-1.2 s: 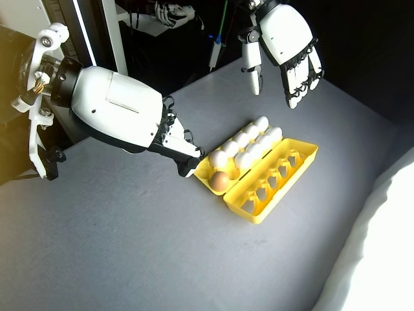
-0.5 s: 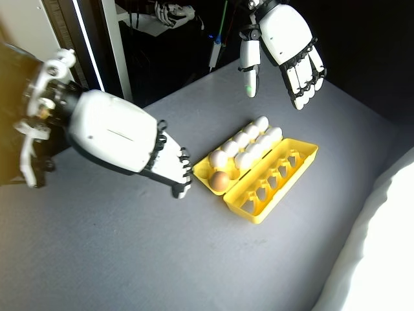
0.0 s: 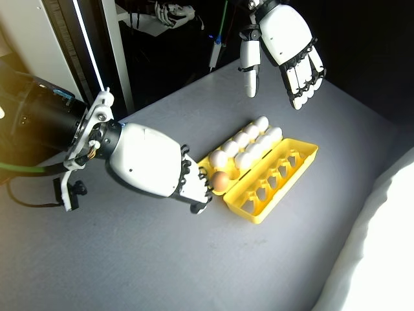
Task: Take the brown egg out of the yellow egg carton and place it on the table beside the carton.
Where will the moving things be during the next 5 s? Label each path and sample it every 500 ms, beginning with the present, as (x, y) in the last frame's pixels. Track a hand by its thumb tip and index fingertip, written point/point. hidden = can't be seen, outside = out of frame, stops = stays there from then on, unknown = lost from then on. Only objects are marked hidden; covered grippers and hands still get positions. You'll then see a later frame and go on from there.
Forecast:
brown egg: (219, 181) (219, 181) (219, 181) (219, 181) (219, 181) (218, 181) (215, 181) (215, 185) (222, 189) (218, 197) (212, 205)
left robot hand: (172, 179)/(204, 185) (199, 174)/(230, 178) (212, 174)/(244, 176) (211, 175)/(243, 176) (210, 175)/(241, 177) (209, 176)/(235, 177) (208, 176)/(228, 177) (207, 179)/(226, 179) (214, 183)/(234, 184) (210, 190)/(231, 191) (204, 198)/(225, 198)

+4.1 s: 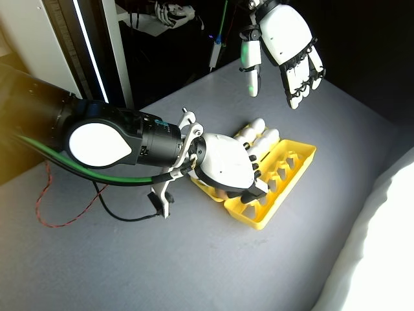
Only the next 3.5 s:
brown egg: (223, 190) (217, 198) (210, 207) (204, 215) (207, 210) (212, 216) (201, 222) (210, 219)
left robot hand: (215, 184)/(235, 185) (209, 192)/(230, 192) (202, 199)/(224, 199) (196, 207)/(219, 207) (195, 202)/(230, 204) (211, 200)/(255, 205) (205, 197)/(248, 203) (177, 194)/(219, 198)

